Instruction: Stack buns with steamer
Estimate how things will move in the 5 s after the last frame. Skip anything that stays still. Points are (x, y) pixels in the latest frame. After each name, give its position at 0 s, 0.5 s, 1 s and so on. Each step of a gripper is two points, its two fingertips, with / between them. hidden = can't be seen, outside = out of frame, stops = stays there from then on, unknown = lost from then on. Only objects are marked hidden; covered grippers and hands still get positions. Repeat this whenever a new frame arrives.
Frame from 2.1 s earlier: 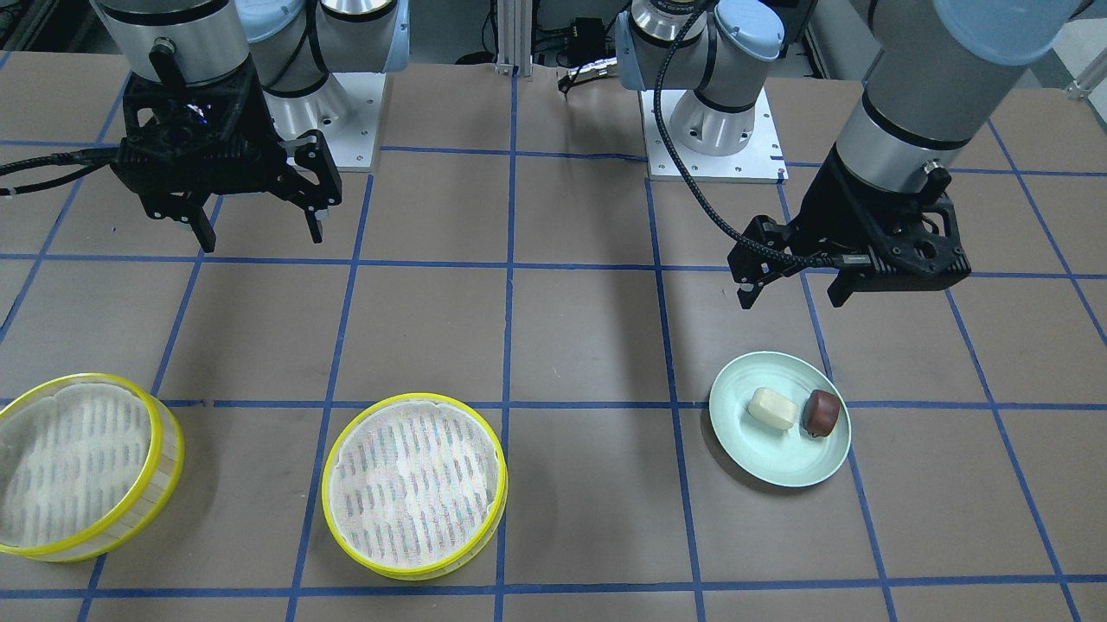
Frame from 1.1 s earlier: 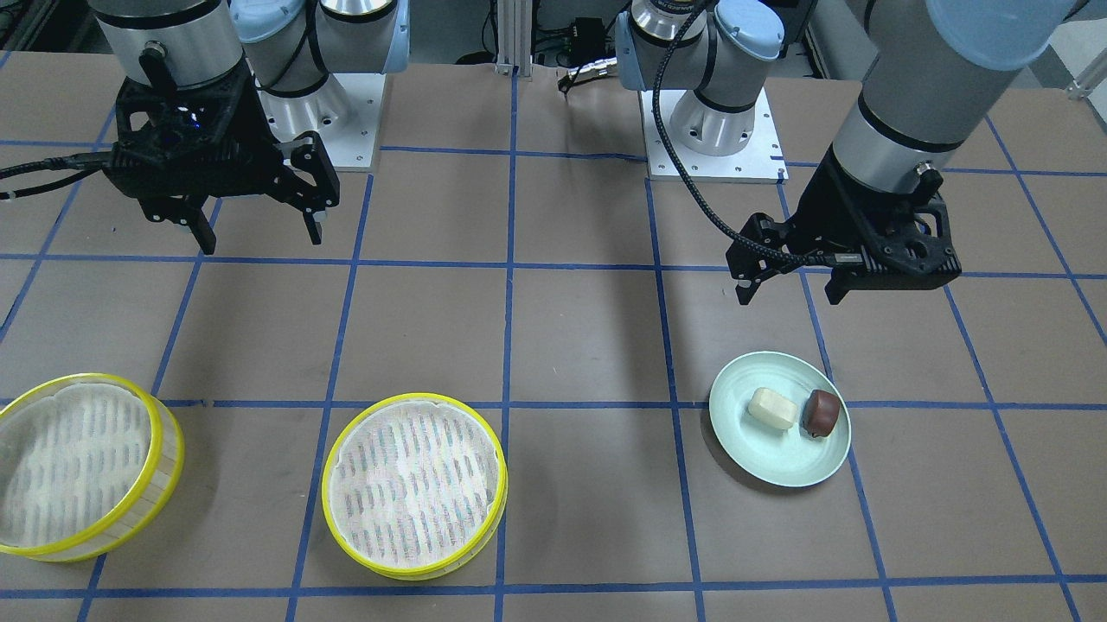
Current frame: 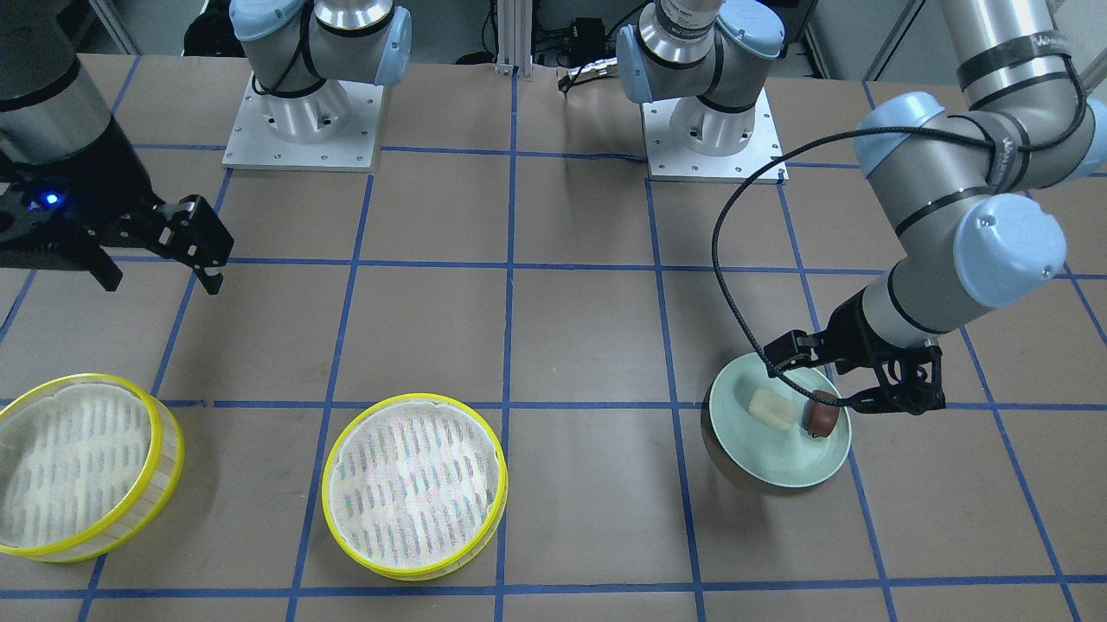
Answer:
white bun: (771, 409) (771, 409) (771, 409) (775, 413) (723, 427) (636, 447) (555, 459) (483, 458) (460, 456) stops
robot's left gripper: (833, 368)/(770, 372) (812, 395)/(754, 402) (796, 396)/(743, 404) (779, 402)/(755, 406) (784, 429)/(777, 430) (690, 443)/(685, 444) (528, 450)/(523, 450) (469, 452)/(459, 453) (482, 441)/(431, 445) (604, 435)/(534, 448) (791, 379)/(714, 383)
robot's right gripper: (212, 289)/(119, 285) (127, 346)/(41, 334) (44, 406)/outside outside outside outside outside outside outside outside outside

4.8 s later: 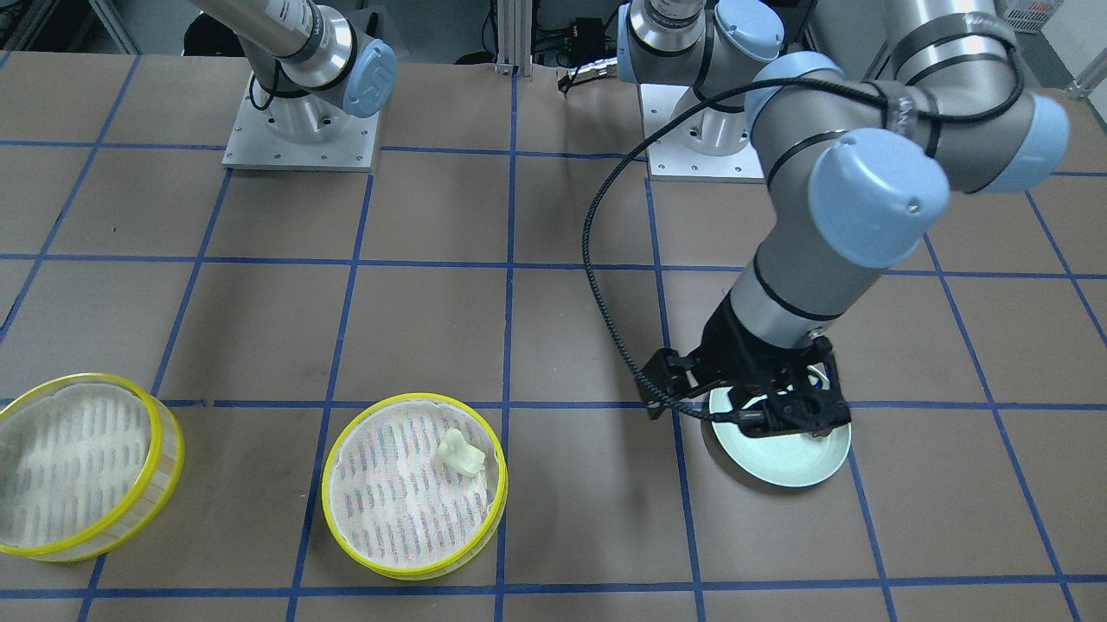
brown bun: hidden hidden hidden (822, 413) (822, 413) (822, 415) (821, 419) (820, 423) (814, 422) (808, 412) (805, 398)
yellow-rimmed steamer tray: (76, 466) (74, 462) (71, 457) (75, 454) (104, 459) (186, 461) (279, 463) (340, 463) (394, 469) (402, 471) (406, 467)
robot's left gripper: (721, 407)/(646, 415) (845, 371)/(770, 365) (846, 380)/(782, 362) (831, 383)/(773, 365) (829, 401)/(772, 383) (846, 410)/(786, 393) (846, 414)/(787, 398) (844, 424)/(785, 408) (830, 420)/(786, 408) (812, 405)/(801, 401) (810, 390)/(801, 388)
robot's right gripper: outside outside outside outside outside (84, 446)/(76, 445) (191, 442)/(184, 441) (255, 440)/(248, 439) (310, 443)/(304, 442) (322, 445)/(316, 444) (325, 441)/(319, 439)

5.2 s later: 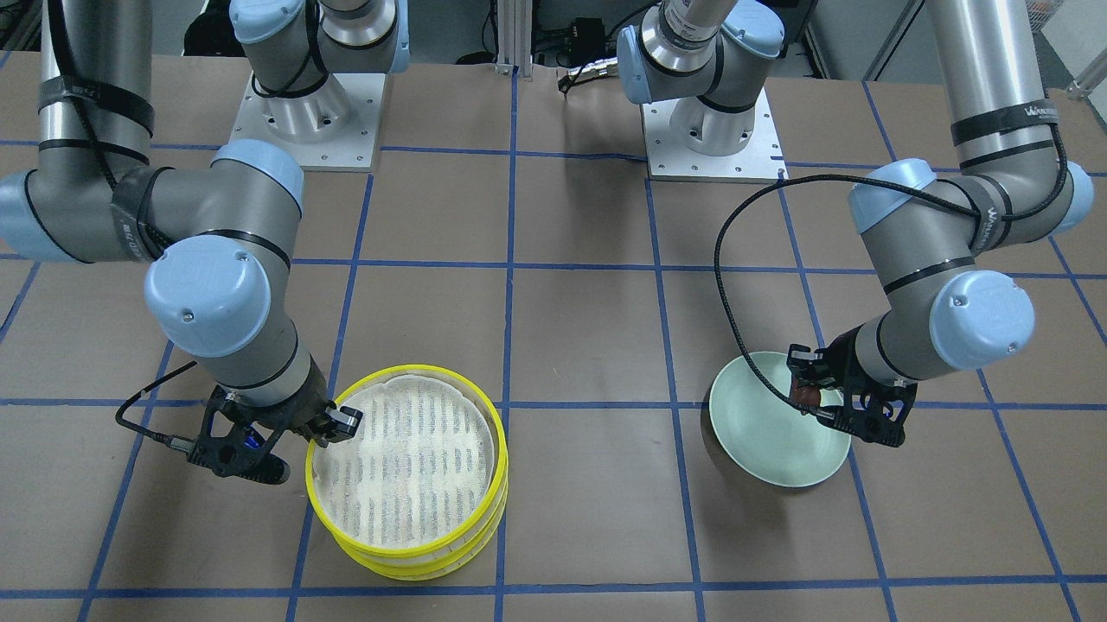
brown bun: (804, 390) (800, 392) (795, 393) (770, 391) (722, 385) (663, 381) (602, 378) (541, 383) (483, 416) (458, 431) (461, 431)
robot's left gripper: (807, 384)/(801, 382) (811, 381)/(805, 379) (813, 381)/(805, 380) (776, 379)/(769, 377) (724, 372)/(717, 371) (684, 371)/(677, 370) (608, 370)/(600, 370) (534, 367)/(526, 367) (467, 405)/(460, 405) (465, 428)/(430, 430) (483, 422)/(416, 425)
robot's right gripper: (326, 437)/(320, 436) (325, 438)/(318, 437) (328, 451)/(308, 446) (337, 483)/(290, 472) (338, 508)/(278, 495) (337, 520)/(262, 504) (308, 493)/(228, 475) (280, 331)/(191, 314) (278, 278)/(184, 267) (287, 277)/(194, 266) (288, 278)/(196, 268)

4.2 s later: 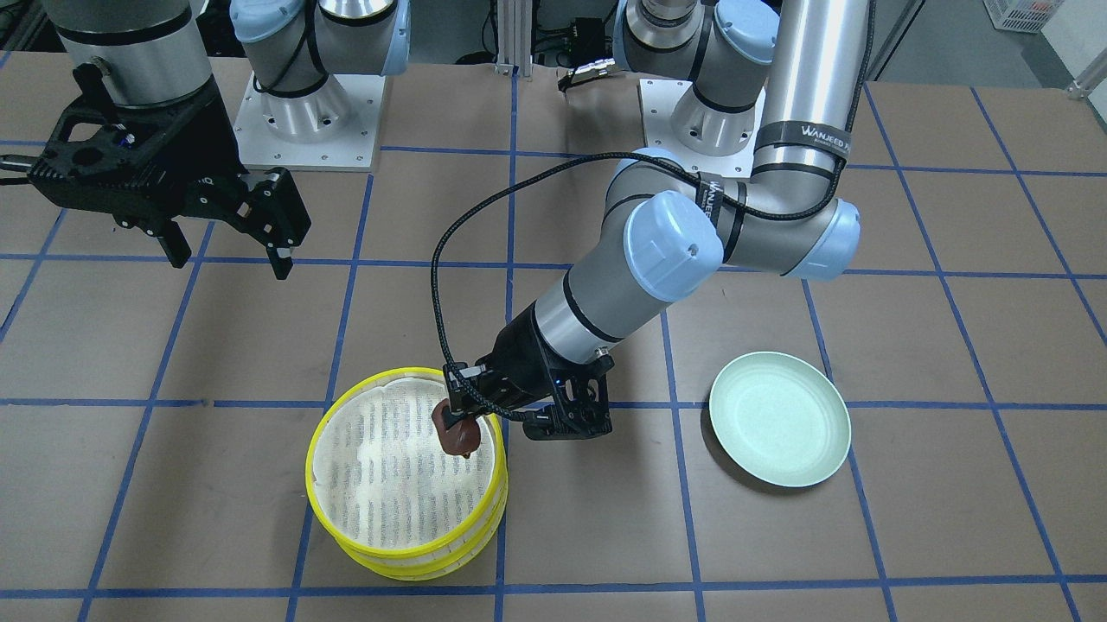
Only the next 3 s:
robot's left gripper: (455, 421)/(447, 421) (477, 425)/(420, 428) (488, 423)/(420, 425) (546, 426)/(476, 426) (746, 389)/(666, 386) (826, 308)/(740, 306) (856, 275)/(769, 270)

